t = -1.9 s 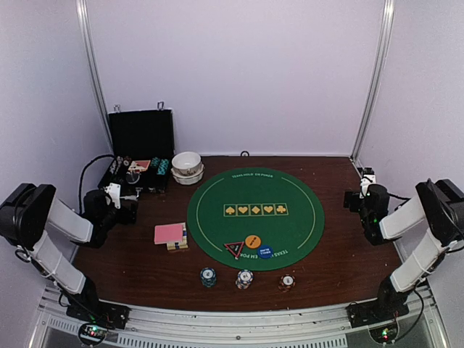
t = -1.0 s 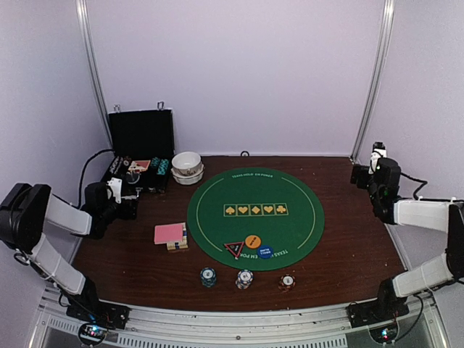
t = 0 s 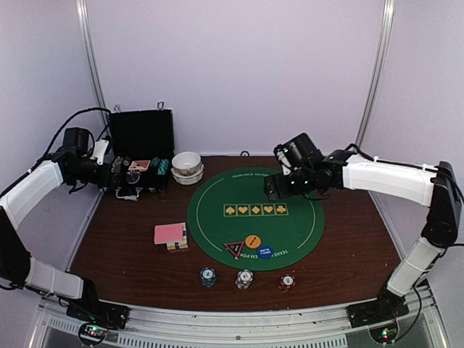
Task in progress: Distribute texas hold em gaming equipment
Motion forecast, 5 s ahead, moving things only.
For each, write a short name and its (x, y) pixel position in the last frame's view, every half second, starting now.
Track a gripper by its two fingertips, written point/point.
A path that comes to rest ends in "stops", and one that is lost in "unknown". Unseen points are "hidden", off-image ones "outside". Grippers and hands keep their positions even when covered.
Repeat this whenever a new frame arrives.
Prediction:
red and black triangular all-in marker: (234, 249) (234, 249) hidden hidden hidden hidden (205, 217) stops
robot's right gripper: (266, 190)/(293, 183) (229, 235)/(246, 225) (228, 250)/(240, 243) (234, 260)/(243, 254) (233, 256)/(239, 252) (220, 237)/(226, 234) (207, 224)/(215, 219) (200, 218)/(211, 212) (207, 219)/(225, 209) (245, 245)/(269, 233) (246, 249)/(264, 241)

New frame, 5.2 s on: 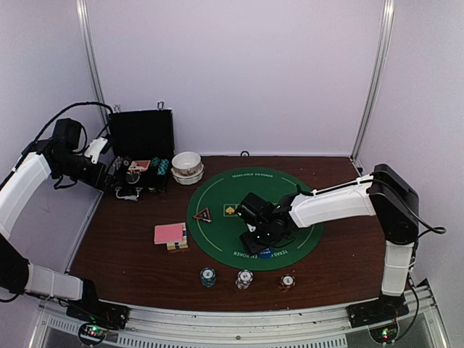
blue small blind button: (265, 252) (265, 252) (265, 252) (265, 252) (265, 252) (265, 252) (265, 252) (274, 254) (285, 258) (288, 260) hidden
robot's right gripper: (246, 248)/(261, 242) (247, 237)/(258, 233) (251, 206)/(259, 204) (252, 188)/(259, 187) (245, 185)/(261, 183) (239, 211)/(259, 203) (248, 251)/(264, 241) (257, 252)/(267, 246) (278, 250)/(288, 244) (280, 251)/(300, 239) (284, 266)/(301, 256)

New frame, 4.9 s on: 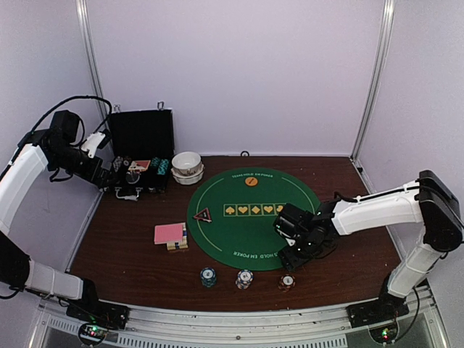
red and black poker chips: (288, 281) (288, 281) (288, 281) hidden hidden hidden hidden hidden hidden (268, 188) (269, 185)
robot's right gripper: (284, 266)/(302, 256) (285, 263)/(299, 256) (286, 255)/(305, 245) (279, 274)/(299, 259) (278, 284)/(295, 270) (279, 285)/(293, 273) (281, 283)/(290, 276) (278, 280)/(287, 272) (263, 225)/(274, 219) (263, 185)/(272, 182) (264, 183)/(273, 181)

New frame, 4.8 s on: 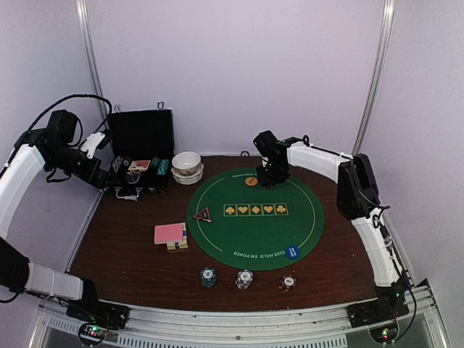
robot's left gripper: (98, 171)/(118, 181) (98, 171)/(118, 181) (98, 171)/(118, 181) (95, 170)/(115, 181) (92, 168)/(112, 180) (91, 165)/(111, 177) stops
robot's right gripper: (264, 183)/(274, 181) (264, 186)/(274, 184) (261, 185)/(277, 182) (259, 187)/(282, 181) (270, 258)/(295, 245) (279, 280)/(301, 267) (277, 288)/(296, 276) (280, 287)/(293, 279) (281, 284)/(291, 278) (249, 252)/(260, 245) (208, 235)/(218, 230)

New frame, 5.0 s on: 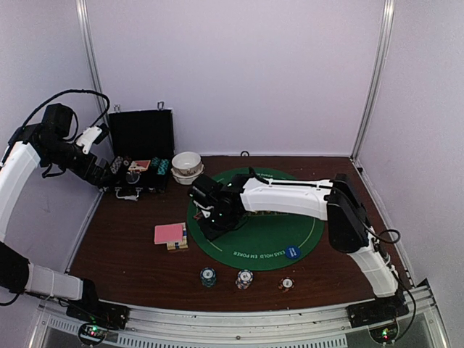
red and black poker chips: (286, 284) (286, 284) (286, 284) (286, 284) (286, 284) (286, 284) (286, 284) hidden hidden hidden (304, 238)
robot's right gripper: (208, 235)/(218, 230) (207, 233)/(216, 228) (203, 234)/(219, 226) (212, 219)/(233, 209) (278, 262)/(302, 247) (276, 285)/(299, 271) (274, 289)/(292, 278) (277, 289)/(289, 281) (280, 288)/(290, 281) (281, 270)/(291, 264) (297, 239)/(308, 235)

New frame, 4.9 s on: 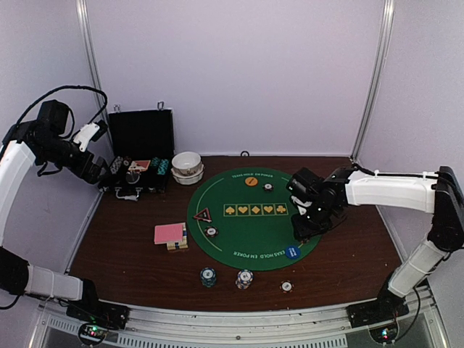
white and blue poker chip: (245, 276) (245, 276) (245, 276) (245, 276) (245, 276) (245, 276) hidden hidden hidden (253, 192) (255, 193)
white and blue poker chip: (245, 278) (245, 278) (245, 278) (245, 278) (245, 278) (245, 278) hidden hidden hidden (237, 224) (235, 224)
robot's right gripper: (296, 237)/(307, 234) (299, 237)/(309, 235) (296, 240)/(313, 236) (275, 230)/(299, 220) (241, 277)/(263, 258) (233, 283)/(253, 264) (234, 284)/(250, 269) (237, 282)/(247, 272) (235, 277)/(244, 268) (236, 225)/(246, 218) (249, 185)/(259, 182)

